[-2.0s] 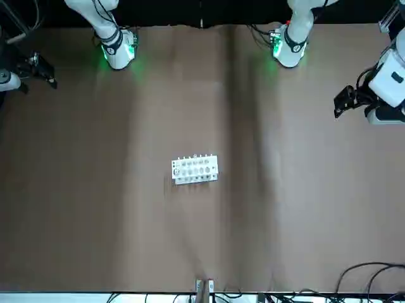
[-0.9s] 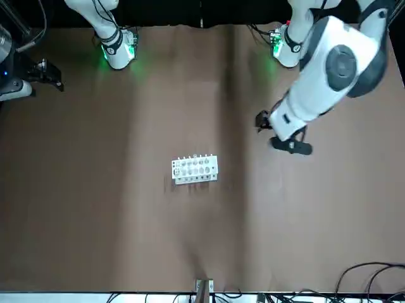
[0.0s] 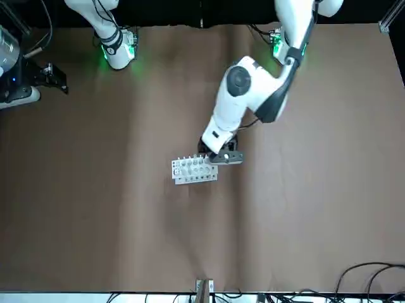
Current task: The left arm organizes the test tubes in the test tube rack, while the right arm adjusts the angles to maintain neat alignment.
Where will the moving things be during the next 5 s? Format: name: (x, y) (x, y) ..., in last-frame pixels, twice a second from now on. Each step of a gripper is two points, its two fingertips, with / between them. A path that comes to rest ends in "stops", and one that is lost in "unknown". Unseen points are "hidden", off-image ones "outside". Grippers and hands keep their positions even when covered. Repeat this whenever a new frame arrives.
left gripper: (68, 93)/(39, 99) (72, 101)/(45, 107) (83, 108)/(58, 115) (93, 111)/(69, 118) (98, 114)/(74, 120) (96, 117)/(72, 124) (93, 121)/(69, 128) (85, 124)/(60, 129) (78, 117)/(52, 121) (76, 114)/(51, 119) (76, 114)/(50, 118)
right gripper: (202, 156)/(221, 157) (190, 160)/(209, 160) (186, 159)/(204, 158) (185, 157)/(203, 156) (187, 157)/(202, 155) (187, 157)/(202, 156) (187, 158)/(202, 157) stops

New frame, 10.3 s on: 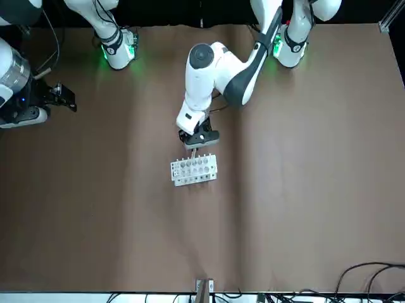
clear test tube: (194, 152) (199, 153) (199, 155) (197, 155) (196, 156) (195, 157) (195, 157) (195, 159) (195, 161) (195, 162) (196, 164)
right gripper: (192, 150)/(197, 150) (196, 151)/(202, 150) (196, 154)/(202, 153) (194, 156)/(200, 155) (193, 157)/(199, 156) (192, 157)/(198, 157) (192, 158)/(198, 157) (192, 159)/(198, 158) (192, 161)/(197, 160) (192, 162)/(198, 160) (190, 163)/(206, 159)

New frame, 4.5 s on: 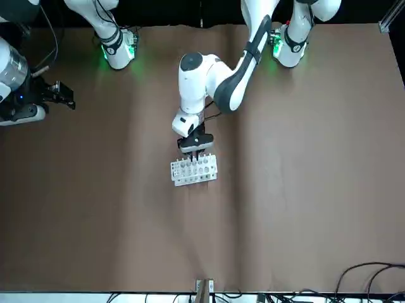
right gripper: (192, 162)/(197, 160) (190, 163)/(206, 160) (199, 156)/(221, 152) (227, 141)/(250, 138) (275, 129)/(301, 128) (318, 110)/(346, 111) (346, 95)/(375, 95) (357, 93)/(385, 92) (359, 98)/(387, 96) stops

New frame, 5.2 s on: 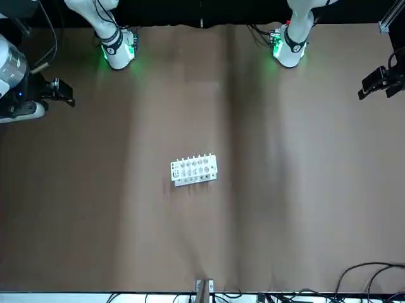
left gripper: (74, 106)/(47, 111) (74, 105)/(47, 110) (75, 105)/(49, 110) (75, 105)/(49, 110) (75, 105)/(48, 110) (75, 105)/(49, 110) (101, 100)/(77, 108) (148, 112)/(126, 122) (191, 141)/(170, 142) (201, 158)/(183, 159) (198, 162)/(181, 163)
right gripper: (361, 99)/(389, 97) (362, 99)/(390, 97) (361, 99)/(389, 97) (364, 102)/(393, 100) (354, 103)/(385, 103) (353, 103)/(383, 104) (352, 104)/(382, 104) (352, 104)/(382, 104) (352, 104)/(383, 104) (355, 104)/(385, 104) (356, 104)/(386, 104)

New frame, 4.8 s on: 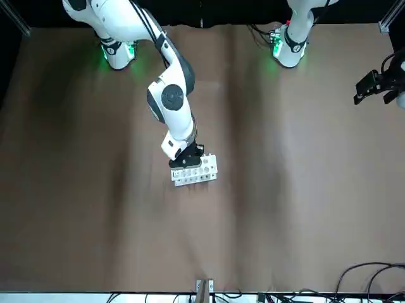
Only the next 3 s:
left gripper: (199, 160)/(182, 162) (195, 164)/(180, 166) (196, 163)/(179, 165) (192, 155)/(174, 159) (154, 155)/(133, 160) (93, 149)/(68, 156) (69, 124)/(42, 132)

